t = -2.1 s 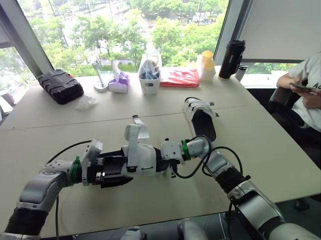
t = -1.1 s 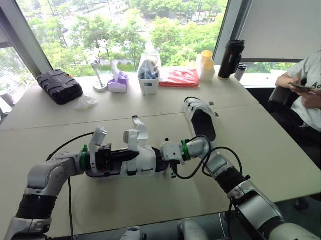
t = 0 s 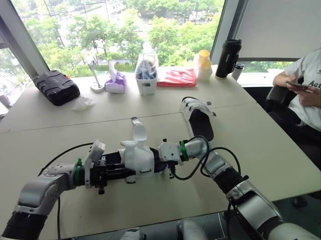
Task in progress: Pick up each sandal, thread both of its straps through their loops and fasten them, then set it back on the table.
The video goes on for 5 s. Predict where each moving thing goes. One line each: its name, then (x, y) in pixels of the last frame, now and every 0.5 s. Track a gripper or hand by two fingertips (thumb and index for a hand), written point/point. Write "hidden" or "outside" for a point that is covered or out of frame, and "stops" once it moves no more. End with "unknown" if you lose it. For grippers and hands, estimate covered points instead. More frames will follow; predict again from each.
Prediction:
left gripper: (134, 170)/(136, 173) (121, 180)/(124, 197) (127, 180)/(132, 202) (131, 178)/(137, 200) (128, 176)/(135, 198) (130, 175)/(139, 195) (138, 185)/(140, 187) (146, 205)/(148, 208) (142, 217)/(144, 220) (142, 188)/(144, 191) (143, 164)/(145, 167)

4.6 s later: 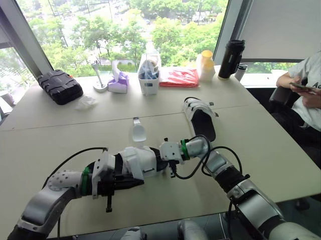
left gripper: (142, 181)/(144, 183) (143, 159)/(146, 163) (135, 137)/(142, 141) (122, 129)/(132, 131) (123, 133)/(128, 136) (126, 133)/(127, 135) (129, 126)/(130, 128) (130, 123)/(131, 125) (129, 129)/(130, 132) (130, 140)/(130, 143) (130, 143)/(131, 146)

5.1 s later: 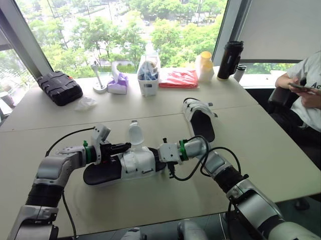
left gripper: (130, 143)/(131, 146) (130, 143)/(131, 146) (114, 140)/(129, 147) (124, 130)/(131, 132) (136, 128)/(139, 129) (142, 116)/(145, 117) (141, 114)/(144, 115) (146, 133)/(147, 134) (151, 152)/(151, 154) (151, 162)/(146, 176) (142, 168)/(137, 193)

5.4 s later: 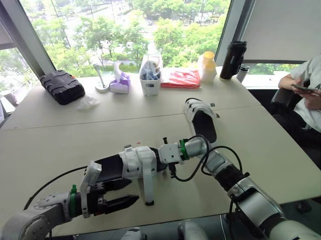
left gripper: (132, 181)/(139, 197) (152, 179)/(161, 192) (159, 185)/(161, 187) (154, 161)/(156, 163) (152, 143)/(154, 144) (155, 151)/(157, 152) (157, 154)/(159, 155) (155, 155)/(157, 157) (154, 156)/(155, 158) stops

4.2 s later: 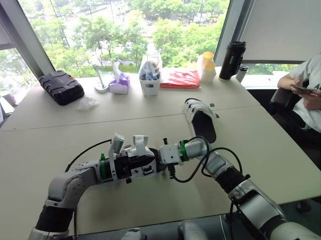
left gripper: (153, 156)/(155, 158) (152, 155)/(155, 157) (151, 154)/(156, 157) (151, 154)/(156, 158) (151, 159)/(157, 168) (151, 162)/(154, 166) (150, 155)/(152, 157) (147, 151)/(149, 152) (143, 146)/(145, 148) stops

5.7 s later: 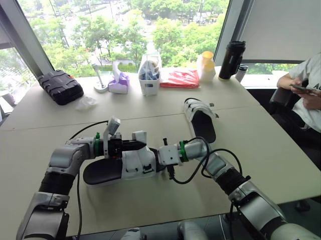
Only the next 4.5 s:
left gripper: (145, 143)/(146, 145) (148, 145)/(149, 146) (148, 143)/(149, 145) (148, 143)/(149, 144) (148, 145)/(149, 147) (147, 147)/(149, 149) (146, 147)/(147, 149) (147, 146)/(148, 148) (148, 146)/(149, 148) (147, 148)/(152, 154)
hand on the left: (297, 83)/(300, 91) (297, 83)/(300, 91) (297, 83)/(300, 91) (298, 82)/(300, 91) (303, 82)/(300, 91) (306, 82)/(300, 91) (305, 84)/(300, 91) (307, 83)/(300, 91) (301, 83)/(300, 91) (303, 83)/(300, 91)

